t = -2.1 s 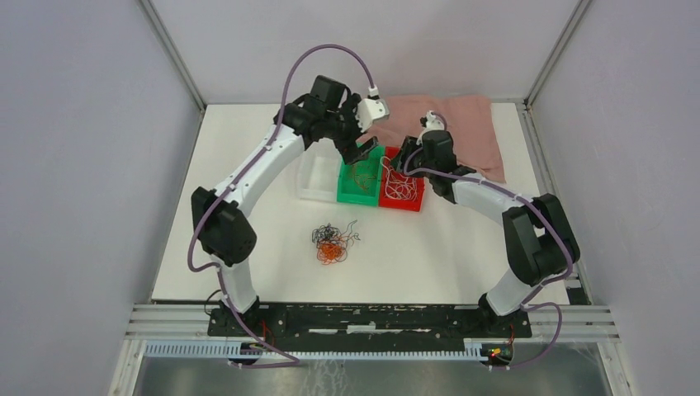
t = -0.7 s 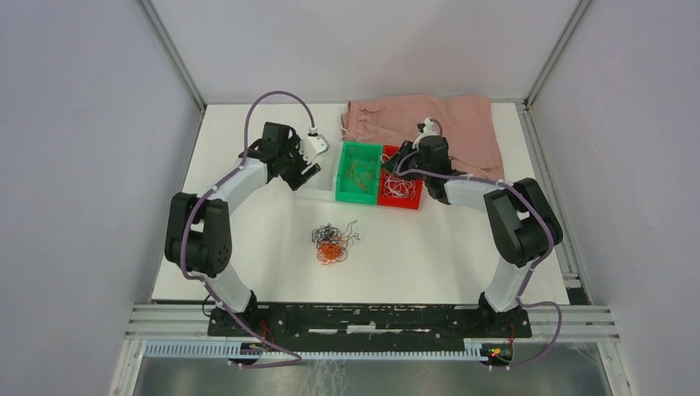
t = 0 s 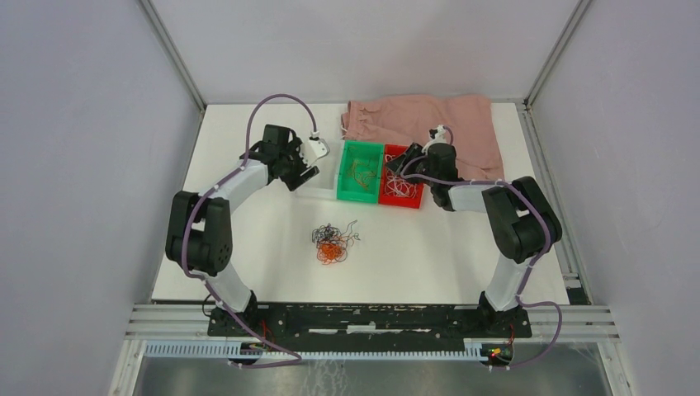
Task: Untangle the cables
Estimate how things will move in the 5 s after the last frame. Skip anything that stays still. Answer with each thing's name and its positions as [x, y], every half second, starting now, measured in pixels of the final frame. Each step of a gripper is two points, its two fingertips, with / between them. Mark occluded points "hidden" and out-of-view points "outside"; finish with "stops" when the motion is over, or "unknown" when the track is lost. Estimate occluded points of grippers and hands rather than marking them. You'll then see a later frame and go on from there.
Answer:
black and orange cable tangle: [332, 242] [332, 242] [332, 242] [332, 242] [332, 242] [332, 242] [331, 241] [326, 237] [321, 234] [317, 232] [314, 232]
long orange cable: [330, 252] [330, 252] [330, 252] [330, 252] [330, 252] [330, 252] [330, 251] [328, 248] [326, 246] [323, 244] [317, 245]
robot's left gripper: [292, 164]/[303, 181] [292, 165]/[302, 182] [289, 167]/[300, 185] [299, 162]/[308, 184] [318, 206]/[321, 222] [330, 219]/[330, 230] [332, 230]/[332, 230] [328, 220]/[328, 220] [318, 219]/[318, 219] [313, 215]/[313, 215] [313, 203]/[313, 203]
robot's right gripper: [388, 164]/[395, 168] [392, 163]/[396, 166] [393, 176]/[394, 177] [386, 161]/[400, 164] [374, 182]/[389, 181] [370, 223]/[382, 219] [363, 236]/[374, 234] [350, 225]/[359, 224] [341, 216]/[352, 212] [326, 220]/[337, 215] [320, 219]/[330, 215]

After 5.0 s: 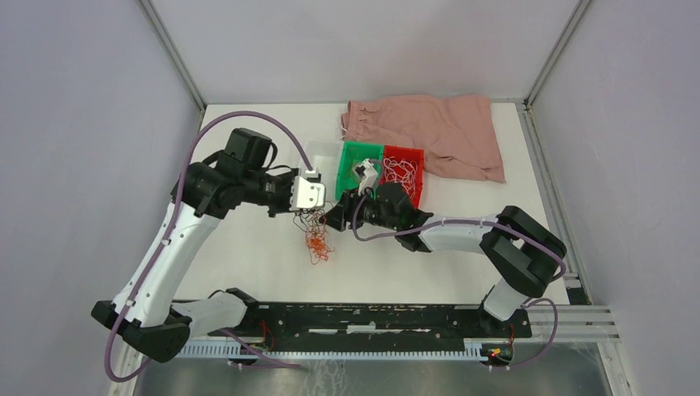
black and orange cable tangle: [314, 232] [316, 231] [317, 226] [316, 230] [316, 229] [316, 228] [332, 233] [292, 217] [279, 211] [277, 214] [281, 217]
long orange cable: [317, 244] [320, 247] [320, 243] [319, 247] [318, 245] [318, 244] [336, 252] [303, 225] [288, 216] stops
robot's left gripper: [313, 204]/[313, 204] [310, 193]/[310, 193] [310, 192]/[310, 192] [310, 205]/[310, 205] [308, 201]/[308, 201] [308, 199]/[308, 199] [291, 172]/[291, 172] [253, 172]/[253, 172] [259, 179]/[259, 179] [260, 180]/[260, 180] [263, 195]/[263, 195]
robot's right gripper: [320, 219]/[330, 215] [331, 237]/[345, 229] [339, 233]/[353, 220] [335, 225]/[348, 210] [327, 250]/[338, 234] [314, 228]/[318, 223] [343, 242]/[344, 241] [365, 242]/[371, 236] [309, 233]/[326, 220] [288, 211]/[302, 206] [321, 212]/[321, 212]

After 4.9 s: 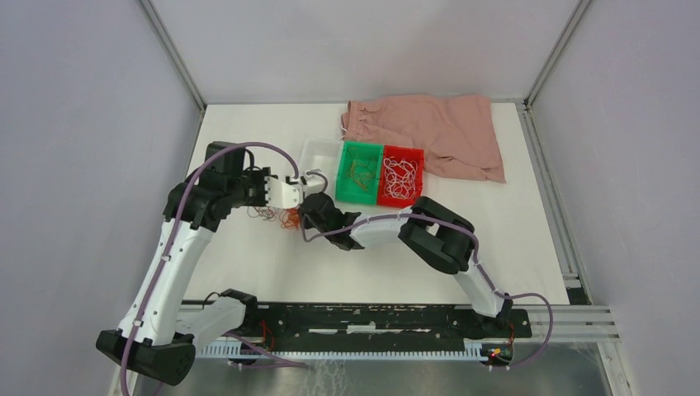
black and orange cable tangle: [278, 216] [291, 221] [303, 226] [316, 232] [310, 234] [310, 237] [313, 249] [322, 257] [330, 262] [334, 260] [340, 258]
long orange cable: [290, 219] [299, 218] [308, 217] [317, 217] [311, 218] [310, 219] [312, 214] [308, 186] [297, 154] [244, 101] [232, 116]
robot's left gripper: [259, 183]/[259, 183] [278, 207]/[279, 236] [300, 183]/[305, 208] [310, 188]/[313, 202] [312, 195]/[312, 195] [314, 183]/[314, 183] [312, 159]/[312, 159] [303, 127]/[303, 127] [264, 53]/[264, 53] outside outside
robot's right gripper: [301, 208]/[301, 208] [341, 184]/[341, 184] [327, 193]/[327, 193] [312, 196]/[312, 196] [308, 203]/[308, 203] [300, 207]/[299, 202] [294, 238]/[294, 232] [313, 248]/[316, 243] [323, 241]/[329, 236] [330, 244]/[339, 238] [322, 228]/[334, 218]

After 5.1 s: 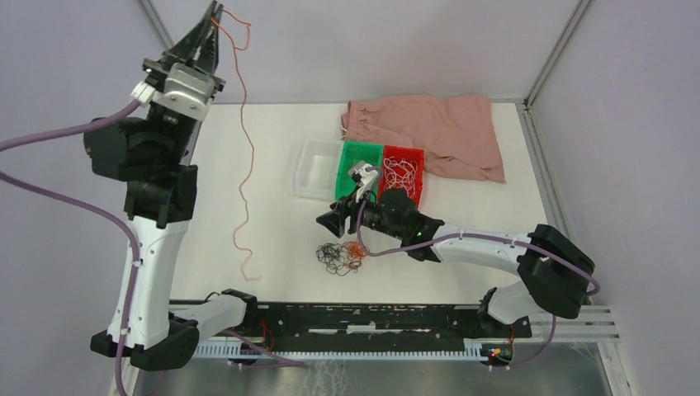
long orange cable: [245, 148] [310, 134] [327, 127] [348, 123] [353, 120] [356, 127] [357, 145] [359, 162] [357, 166] [355, 170] [354, 172]
robot's left gripper: [219, 1]/[219, 1] [280, 39]/[280, 39] [329, 53]/[329, 53] [342, 49]/[342, 49] [347, 35]/[347, 35] [356, 36]/[356, 36] [362, 67]/[362, 67] [367, 108]/[367, 108] [347, 135]/[347, 135] [327, 135]/[327, 135] [317, 143]/[317, 143]
robot's right gripper: [317, 218]/[330, 207] [304, 208]/[315, 195] [353, 170]/[370, 164] [365, 166]/[381, 162] [366, 170]/[382, 167] [382, 175]/[399, 174] [395, 180]/[411, 180] [399, 192]/[414, 192] [402, 193]/[417, 194] [393, 173]/[407, 174] [369, 153]/[378, 154]

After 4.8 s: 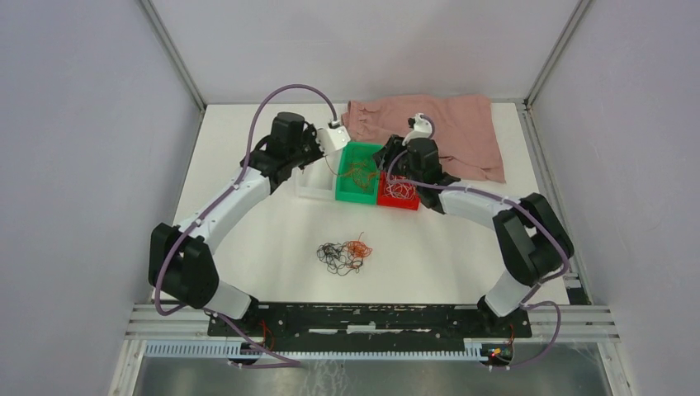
robot's left gripper: [314, 145]/[314, 145] [331, 139]/[331, 139] [356, 149]/[356, 149] [365, 151]/[365, 151] [350, 131]/[358, 155] [359, 134]/[365, 154] [358, 143]/[365, 161] [353, 143]/[361, 162] [353, 136]/[361, 161] [348, 139]/[356, 163] [342, 134]/[349, 160]
robot's right gripper: [375, 154]/[387, 156] [364, 158]/[373, 160] [397, 151]/[405, 154] [419, 166]/[428, 168] [418, 168]/[426, 170] [402, 162]/[410, 164] [356, 172]/[362, 172] [340, 167]/[345, 166] [340, 164]/[344, 163] [357, 180]/[361, 180] [360, 181]/[365, 181]

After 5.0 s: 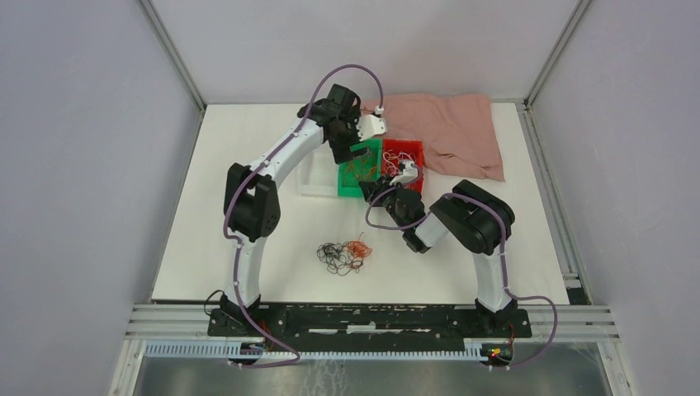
black and orange cable tangle: [343, 256] [343, 256] [343, 256] [343, 256] [343, 256] [346, 245] [351, 230] stops
robot's left gripper: [342, 132]/[349, 159] [341, 123]/[349, 150] [338, 209]/[339, 230] [360, 218]/[363, 230] [361, 237]/[364, 245] [369, 229]/[369, 229] [366, 206]/[366, 206] [362, 208]/[362, 208] [365, 205]/[365, 205] [355, 194]/[355, 194] [356, 194]/[356, 194]
robot's right gripper: [360, 181]/[365, 181] [362, 171]/[371, 170] [390, 201]/[402, 198] [407, 231]/[415, 231] [408, 231]/[415, 231] [409, 228]/[414, 228] [388, 215]/[399, 212] [361, 207]/[369, 201] [356, 201]/[360, 199] [372, 204]/[380, 199] [358, 208]/[366, 196]

